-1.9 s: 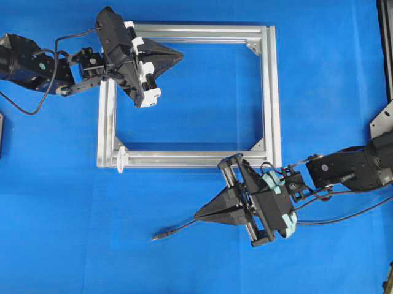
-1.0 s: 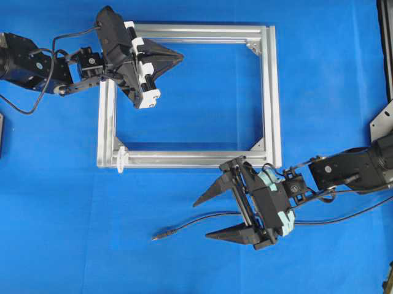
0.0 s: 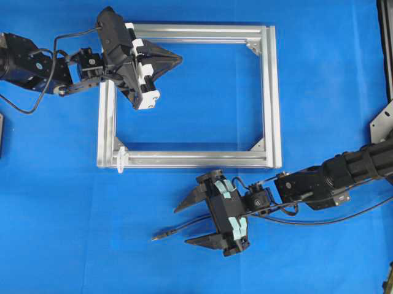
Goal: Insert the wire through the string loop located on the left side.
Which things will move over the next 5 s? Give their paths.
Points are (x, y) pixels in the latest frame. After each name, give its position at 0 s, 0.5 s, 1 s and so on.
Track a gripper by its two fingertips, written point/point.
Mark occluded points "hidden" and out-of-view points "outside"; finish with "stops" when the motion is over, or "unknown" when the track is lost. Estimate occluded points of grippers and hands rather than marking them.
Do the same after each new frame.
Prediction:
black wire with plug: (273, 220) (274, 221) (273, 221) (274, 217) (274, 217) (274, 217) (274, 216) (268, 205) (262, 194) (257, 183) (256, 183)
robot's left gripper: (182, 58)/(183, 60) (179, 60)/(180, 62) (178, 60)/(179, 62) (178, 60)/(179, 62) (178, 60)/(179, 62) (178, 60)/(179, 62) (178, 60)/(179, 62) (177, 60)/(178, 63) stops
robot's right gripper: (186, 245)/(177, 213) (183, 228)/(183, 228) (183, 227)/(183, 226) (187, 221)/(187, 220) (187, 221)/(187, 220) (187, 221)/(187, 220) (187, 220)/(187, 220) (187, 166)/(187, 166) (185, 157)/(185, 156) (157, 158)/(157, 157) (156, 158)/(156, 158)

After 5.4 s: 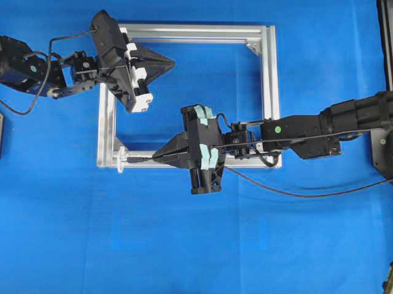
black wire with plug: (256, 183) (256, 183) (256, 183) (253, 183) (246, 185) (241, 187) stops
robot's left gripper: (175, 62)/(176, 64) (175, 62)/(176, 64) (174, 62)/(175, 64) (174, 62)/(175, 64) (174, 62)/(175, 64) (174, 62)/(175, 65) (141, 70)/(142, 73) (114, 76)/(115, 79) (112, 116)/(113, 118) (99, 155)/(98, 158) (98, 157)/(97, 160)
robot's right gripper: (156, 158)/(156, 157) (156, 158)/(156, 157) (156, 158)/(156, 157) (156, 158)/(156, 158) (133, 161)/(133, 161) (126, 162)/(126, 161) stops

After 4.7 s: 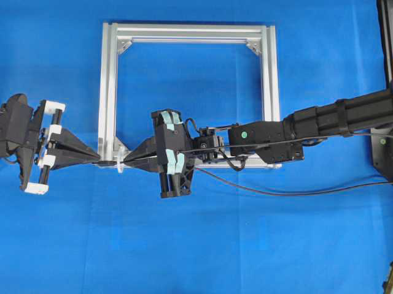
black wire with plug: (241, 187) (241, 187) (241, 187) (241, 187) (241, 188) (241, 188) (241, 189) (239, 189) (230, 191) (216, 195) (208, 195)
robot's left gripper: (98, 156)/(97, 159) (98, 157)/(97, 160) (101, 140)/(94, 180) (109, 145)/(102, 184) (112, 148)/(106, 185) (112, 155)/(108, 176) (111, 162)/(110, 168) (109, 161)/(108, 167) (91, 161)/(90, 167) (52, 160)/(50, 166) (39, 159)/(38, 164)
robot's right gripper: (126, 162)/(126, 161) (126, 162)/(126, 161) (126, 162)/(126, 161) (126, 162)/(126, 161) (126, 162)/(126, 161) (127, 162)/(127, 161) (129, 163)/(129, 162) (130, 183)/(130, 143) (137, 188)/(136, 149) (144, 190)/(143, 152) (144, 190)/(142, 152)

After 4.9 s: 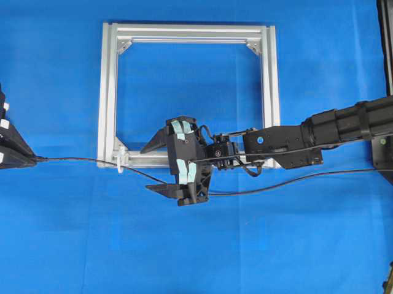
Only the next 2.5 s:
robot's left gripper: (37, 159)/(36, 164) (41, 158)/(40, 164) (43, 146)/(36, 176) (41, 136)/(29, 170) (42, 130)/(29, 166) (43, 127)/(30, 164)
robot's right gripper: (144, 191)/(143, 152) (143, 190)/(141, 151) (143, 191)/(141, 152) (140, 185)/(137, 141) (142, 182)/(139, 136) (143, 182)/(140, 136)

